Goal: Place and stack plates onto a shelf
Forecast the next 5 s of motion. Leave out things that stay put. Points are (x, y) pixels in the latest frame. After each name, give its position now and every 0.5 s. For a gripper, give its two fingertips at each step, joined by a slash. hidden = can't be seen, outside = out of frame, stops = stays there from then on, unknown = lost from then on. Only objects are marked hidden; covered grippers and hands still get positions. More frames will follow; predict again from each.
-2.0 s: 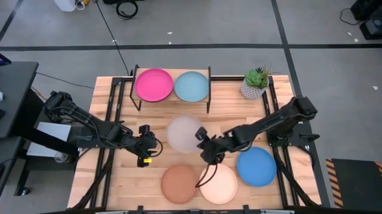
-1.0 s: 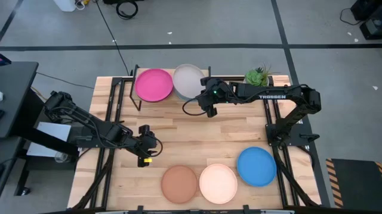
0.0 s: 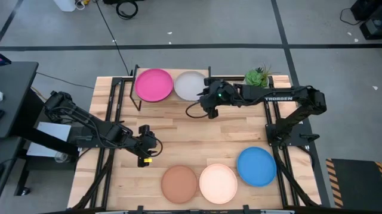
cream plate: (218, 184) (218, 184) (218, 184) (218, 184) (220, 182) (215, 164) (199, 124) (192, 88) (191, 84) stops
robot's right gripper: (198, 100)/(197, 96) (195, 112)/(195, 108) (206, 156)/(204, 152) (215, 168)/(213, 164) (214, 164)/(213, 162) (211, 157)/(211, 156) (203, 102)/(203, 102) (197, 67)/(197, 67) (199, 71)/(200, 69) (198, 77)/(199, 74) (199, 119)/(198, 115)

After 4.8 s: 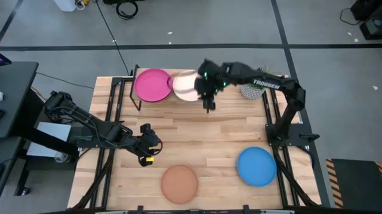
terracotta plate: (180, 184) (180, 184) (180, 184) (180, 184) (179, 184) (177, 184) (178, 165) (186, 114) (191, 81) (190, 85) (190, 86)
robot's left gripper: (160, 143)/(161, 150) (160, 143)/(161, 150) (166, 154)/(167, 160) (169, 163)/(171, 168) (170, 164)/(172, 170) (172, 166)/(172, 166) (174, 148)/(174, 148) (179, 92)/(179, 92) (179, 67)/(179, 67) (181, 67)/(184, 71) (190, 97)/(187, 103)
robot's right gripper: (198, 100)/(198, 96) (201, 137)/(200, 133) (214, 142)/(214, 138) (219, 130)/(219, 126) (219, 130)/(219, 125) (220, 131)/(220, 126) (223, 126)/(224, 122) (221, 130)/(222, 126) (220, 131)/(221, 126) (220, 131)/(221, 126) (225, 145)/(225, 140)

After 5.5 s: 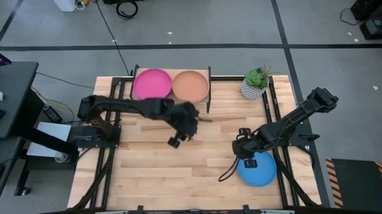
bright blue plate: (257, 166) (257, 166) (254, 168) (240, 167) (211, 144) (189, 116) (167, 99) (176, 90) (181, 91) (184, 96) (185, 98)
robot's left gripper: (196, 132)/(193, 137) (192, 149)/(189, 154) (188, 153)/(186, 159) (180, 147)/(179, 153) (175, 154)/(173, 160) (167, 144)/(167, 150) (162, 135)/(163, 141) (162, 118)/(164, 124) (167, 104)/(165, 109) (171, 101)/(167, 105) (171, 103)/(169, 104)
robot's right gripper: (240, 154)/(239, 149) (242, 155)/(241, 150) (245, 155)/(244, 151) (236, 151)/(236, 151) (214, 127)/(214, 127) (197, 97)/(197, 97) (174, 82)/(174, 82) (184, 73)/(184, 73) (190, 77)/(190, 77) (194, 83)/(194, 83) (193, 85)/(193, 85)

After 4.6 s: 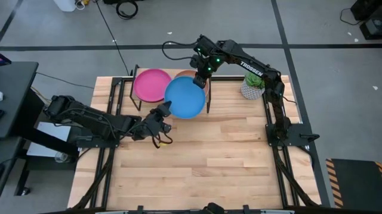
bright blue plate: (185, 97) (185, 98) (185, 98) (174, 91) (155, 79) (148, 77) (151, 83) stops
robot's left gripper: (171, 101)/(167, 104) (171, 103)/(170, 104) (172, 105)/(172, 105) (169, 100)/(169, 101) (149, 91)/(149, 92) (144, 90)/(145, 92) (145, 95)/(145, 97) (146, 92)/(146, 99) (152, 94)/(153, 102) (167, 119)/(167, 128) (163, 129)/(163, 138)
robot's right gripper: (194, 84)/(194, 83) (193, 86)/(193, 85) (194, 85)/(195, 82) (206, 68)/(208, 64) (217, 64)/(218, 60) (214, 65)/(215, 61) (214, 68)/(215, 63) (214, 68)/(215, 64) (214, 69)/(215, 65) (209, 85)/(210, 80) (204, 101)/(204, 96)

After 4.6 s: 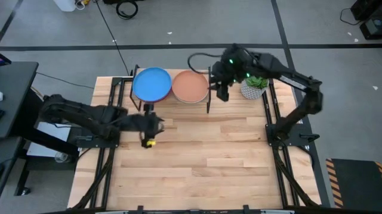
robot's left gripper: (165, 121)/(165, 130) (163, 129)/(164, 138) (163, 129)/(164, 138) (164, 131)/(165, 137) (154, 126)/(154, 130) (150, 128)/(151, 133) (151, 133)/(151, 138) (150, 137)/(149, 142) stops
robot's right gripper: (208, 88)/(209, 83) (204, 103)/(205, 97) (216, 107)/(217, 102) (225, 110)/(225, 107) (231, 111)/(232, 108) (235, 110)/(235, 107) (235, 114)/(235, 111) (236, 107)/(237, 104) stops

